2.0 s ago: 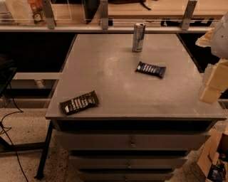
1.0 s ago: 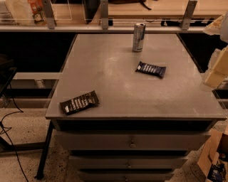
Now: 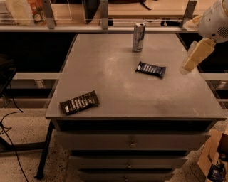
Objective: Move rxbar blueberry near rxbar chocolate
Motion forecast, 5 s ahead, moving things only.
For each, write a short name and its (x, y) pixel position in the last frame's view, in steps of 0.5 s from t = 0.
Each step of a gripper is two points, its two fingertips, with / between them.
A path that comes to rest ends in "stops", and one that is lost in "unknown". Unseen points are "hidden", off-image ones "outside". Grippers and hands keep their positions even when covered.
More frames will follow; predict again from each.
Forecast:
dark blue rxbar blueberry bar: (151, 70) (151, 70) (151, 70) (151, 70) (151, 70) (151, 70) (151, 70) (151, 70) (151, 70) (147, 68) (146, 66)
robot gripper: (184, 26)/(183, 72) (183, 26)/(182, 71) (180, 30)/(177, 71) (177, 35)/(172, 72) (173, 41)/(168, 76) (169, 47)/(164, 80) (164, 55)/(159, 84) (160, 62)/(158, 82) (158, 64)/(156, 78) (157, 66)/(157, 73) (157, 64)/(157, 68)

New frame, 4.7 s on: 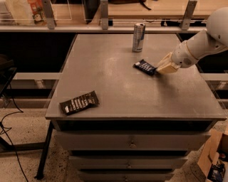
dark blue rxbar blueberry bar: (146, 68) (145, 65) (145, 62) (144, 57) (141, 49) (127, 49) (117, 53) (112, 58) (110, 61) (101, 65) (92, 68)
robot gripper: (157, 66)/(157, 71) (157, 62)/(157, 66) (156, 58)/(157, 62) (156, 52)/(156, 55) (153, 42)/(154, 45) (138, 40)/(139, 43) (126, 41)/(128, 45) (119, 44)/(121, 48) (118, 47)/(119, 51) (108, 51)/(110, 54) (98, 54)/(100, 58)

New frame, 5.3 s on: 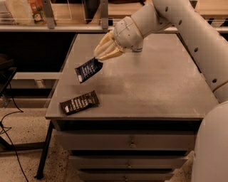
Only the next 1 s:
dark blue rxbar blueberry bar: (89, 70) (89, 75) (101, 81)
robot gripper: (94, 55)/(96, 59) (86, 52)/(95, 66) (75, 35)/(106, 81)

